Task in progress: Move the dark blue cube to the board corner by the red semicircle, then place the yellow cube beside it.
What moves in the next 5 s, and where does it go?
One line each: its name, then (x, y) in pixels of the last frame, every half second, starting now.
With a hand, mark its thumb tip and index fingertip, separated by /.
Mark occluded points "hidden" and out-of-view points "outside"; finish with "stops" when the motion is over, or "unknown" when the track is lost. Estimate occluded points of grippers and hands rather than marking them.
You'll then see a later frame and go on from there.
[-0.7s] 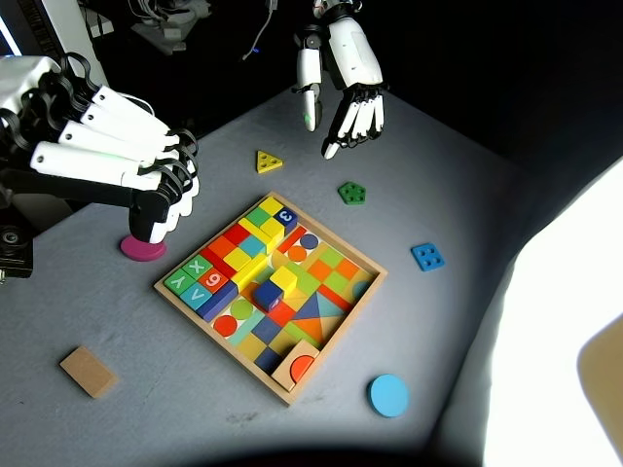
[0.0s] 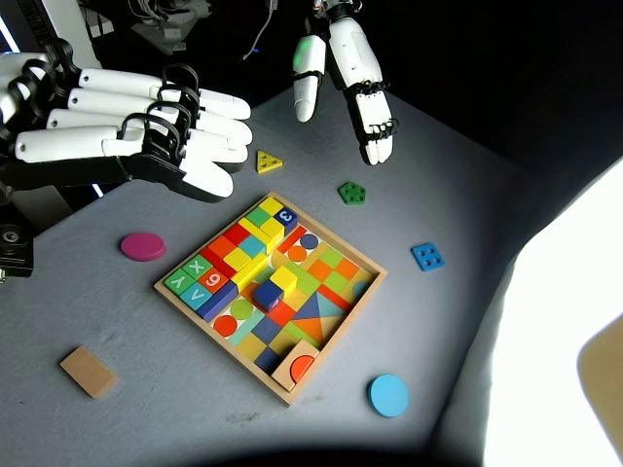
dark blue cube: (268, 296) (268, 296) hidden hidden hidden hidden hidden hidden hidden hidden (269, 358)
left robot hand: (164, 115)/(247, 110) (180, 143)/(268, 190) (208, 173)/(280, 228) (238, 202)/(289, 255) (255, 223)/(289, 275) (251, 232)/(275, 282) (248, 252)/(269, 304) (246, 280)/(264, 332) (249, 291)/(266, 342) (266, 270)/(287, 322) (275, 227)/(301, 277)
right robot hand: (303, 119)/(372, 162) (299, 122)/(368, 164) (302, 124)/(371, 164) (307, 125)/(375, 164) (312, 125)/(380, 162) (317, 123)/(386, 158) (321, 121)/(388, 154) stops

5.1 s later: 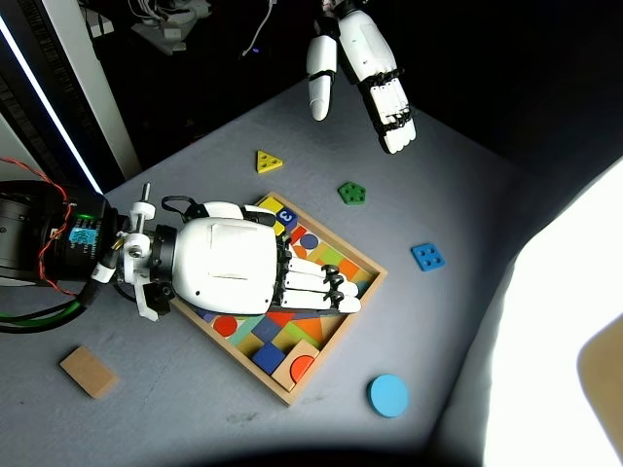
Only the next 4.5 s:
left robot hand: (276, 218)/(303, 267) (267, 209)/(290, 259) (266, 227)/(289, 276) (265, 245)/(287, 294) (263, 261)/(286, 310) (261, 275)/(284, 326) (274, 273)/(296, 328) (235, 243)/(254, 308) (188, 205)/(208, 279) (185, 189)/(210, 263)
right robot hand: (318, 119)/(391, 152) (318, 120)/(391, 152) (319, 120)/(391, 152) (319, 120)/(391, 152) (319, 121)/(391, 152) (319, 121)/(391, 151) (320, 121)/(391, 151) (321, 122)/(372, 151) (321, 124)/(349, 147) (321, 125)/(344, 140)

